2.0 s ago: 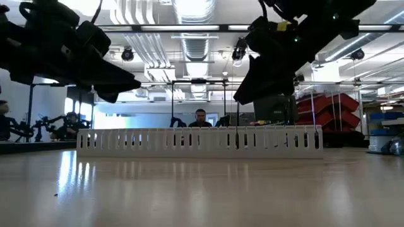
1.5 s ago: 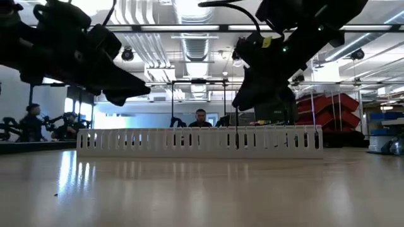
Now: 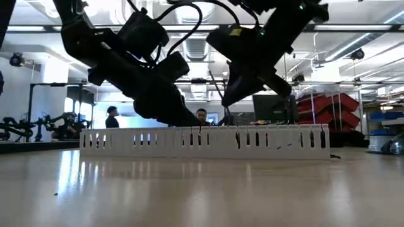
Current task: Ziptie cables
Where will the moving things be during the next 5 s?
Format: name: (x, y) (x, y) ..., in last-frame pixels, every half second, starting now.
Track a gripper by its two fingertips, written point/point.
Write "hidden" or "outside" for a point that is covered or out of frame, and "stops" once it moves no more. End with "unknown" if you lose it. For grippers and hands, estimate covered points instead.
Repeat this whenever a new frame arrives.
white slotted cable duct: (205, 143) (203, 143) (193, 138) (194, 136) (193, 133) (191, 130) (190, 130) (188, 131) (188, 130) stops
black zip tie: (225, 108) (222, 121) (218, 118) (216, 116) (212, 116) (208, 117) (206, 117) (205, 118) stops
bundle of coloured cables: (266, 141) (266, 141) (257, 137) (256, 136) (254, 132) (252, 128) (250, 129) (249, 132) (249, 132) (250, 131) (249, 128)
left gripper: (199, 131)/(203, 126) (188, 134)/(193, 128) (186, 129)/(191, 125) (186, 125)/(192, 120) (186, 123)/(191, 118) (186, 121)/(191, 116) (186, 121)/(191, 117) (186, 122)/(191, 117) (186, 121)/(191, 117) (186, 120)/(190, 116) (187, 117)/(191, 113)
right gripper: (222, 103)/(225, 107) (207, 117)/(211, 120) (210, 116)/(214, 119) (208, 116)/(212, 119) (204, 116)/(208, 119) (200, 117)/(205, 119) (204, 119)/(208, 121) (209, 122)/(214, 124) (209, 122)/(214, 124) (205, 120)/(210, 123) (203, 118)/(208, 120)

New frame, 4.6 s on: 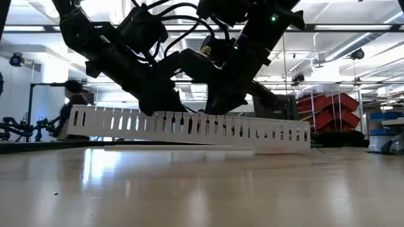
white slotted cable duct: (189, 129) (188, 127) (187, 125) (185, 125) (185, 125) (190, 128) (191, 130) (175, 143) (170, 144) (167, 144) (167, 144)
black zip tie: (206, 117) (202, 115) (199, 113) (197, 112) (191, 114) (189, 117) (188, 120) (176, 132) hidden hidden hidden
bundle of coloured cables: (250, 131) (249, 127) (247, 123) (245, 121) (246, 122) (254, 126) (258, 130) (251, 139) (260, 141) stops
left gripper: (186, 120)/(190, 115) (187, 117)/(191, 113) (188, 114)/(192, 110) (189, 113)/(193, 109) (188, 113)/(192, 110) (187, 115)/(191, 111) (186, 117)/(191, 113) (172, 131)/(177, 127) (162, 132)/(166, 128) (170, 119)/(172, 115) (159, 85)/(161, 81)
right gripper: (205, 120)/(210, 122) (203, 117)/(208, 120) (202, 115)/(207, 117) (200, 113)/(205, 115) (191, 100)/(206, 108) (200, 107)/(207, 111) (204, 120)/(210, 122) (190, 67)/(203, 74) (216, 117)/(220, 119) (240, 136)/(248, 137) (248, 142)/(258, 143)

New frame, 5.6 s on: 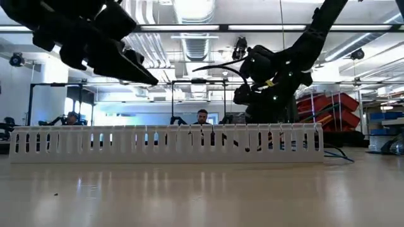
white slotted cable duct: (167, 144) (171, 144) (174, 144) stops
long white duct cover: hidden hidden hidden hidden hidden hidden hidden (155, 123) (144, 100) (134, 90) (124, 79)
bundle of coloured cables: (263, 141) (266, 142) (270, 142) stops
left gripper: (156, 85)/(158, 81) (153, 88)/(156, 84) (153, 89)/(155, 85) (154, 88)/(157, 84) (143, 97)/(145, 93) (135, 104)/(137, 100) (133, 107)/(135, 103) (128, 84)/(131, 81) (131, 74)/(133, 71) (140, 77)/(143, 74) (145, 71)/(155, 67)
right gripper: (245, 143)/(256, 144) (250, 143)/(262, 144) (247, 140)/(259, 142) (228, 136)/(241, 139) (213, 137)/(230, 141) (209, 138)/(225, 142) (211, 138)/(224, 142) (195, 105)/(201, 123) (182, 60)/(193, 83) (173, 44)/(191, 69) (167, 32)/(184, 58)

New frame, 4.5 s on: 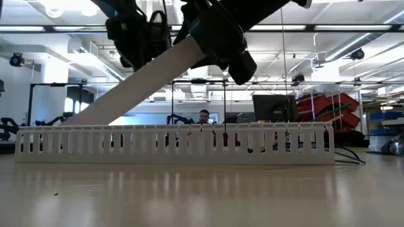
long white duct cover: (134, 90) (124, 79) (114, 68) (111, 75) (109, 83) (131, 91) (133, 89) (134, 89) (143, 88) (161, 90) hidden
left gripper: (140, 77)/(143, 74) (145, 71)/(155, 67) (150, 65)/(167, 61) (139, 66)/(158, 62) (128, 67)/(149, 63) (110, 57)/(128, 53) (82, 68)/(101, 64) (100, 99)/(115, 92) (112, 89)/(124, 82) (121, 73)/(131, 68) (136, 77)/(143, 74)
right gripper: (173, 44)/(191, 69) (167, 32)/(184, 58) (160, 20)/(178, 48) (160, 23)/(178, 51) (160, 26)/(177, 55) (171, 46)/(189, 69) (170, 42)/(189, 66) (170, 43)/(189, 67) (170, 44)/(187, 66) (171, 47)/(183, 61) (176, 50)/(180, 56)

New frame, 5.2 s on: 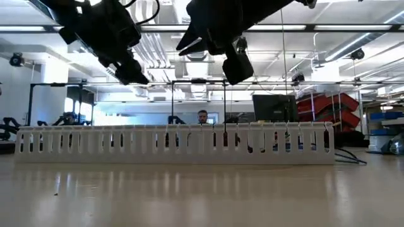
long white duct cover: hidden hidden hidden hidden hidden hidden hidden hidden hidden (163, 102) (194, 93)
left gripper: (144, 84)/(149, 82) (125, 119)/(134, 117) (106, 142)/(126, 140) (119, 137)/(133, 134) (136, 124)/(141, 121) (146, 120)/(150, 117) (151, 136)/(155, 132) (149, 141)/(154, 136) (157, 125)/(160, 121) (168, 99)/(171, 94) (173, 82)/(175, 78)
right gripper: (176, 50)/(179, 55) (182, 64)/(184, 68) (188, 79)/(191, 82) (192, 78)/(194, 81) (194, 79)/(197, 82) (195, 84)/(198, 88) (193, 81)/(195, 86) (193, 76)/(195, 80) (200, 68)/(203, 72) (208, 57)/(222, 66) (212, 44)/(233, 66)

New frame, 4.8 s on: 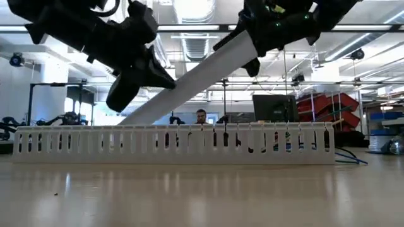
white slotted cable duct: (174, 144) (167, 146) (161, 147) stops
long white duct cover: (186, 88) (206, 100) (222, 110) (222, 110) (222, 111) (219, 116) (203, 104) (172, 60) (173, 45) (150, 43) (102, 23)
left gripper: (173, 89)/(175, 84) (173, 72)/(175, 67) (164, 54)/(167, 49) (130, 39)/(132, 34) (117, 50)/(119, 45) (113, 53)/(115, 48) (99, 48)/(104, 42) (68, 22)/(81, 9) outside outside outside
right gripper: (213, 49)/(239, 65) (211, 38)/(224, 68) (204, 39)/(211, 75) (175, 85)/(203, 95) (152, 116)/(194, 116) (161, 129)/(196, 125) (168, 124)/(188, 120) (180, 72)/(190, 73) (189, 36)/(199, 49) (190, 17)/(202, 34) (171, 0)/(180, 13)

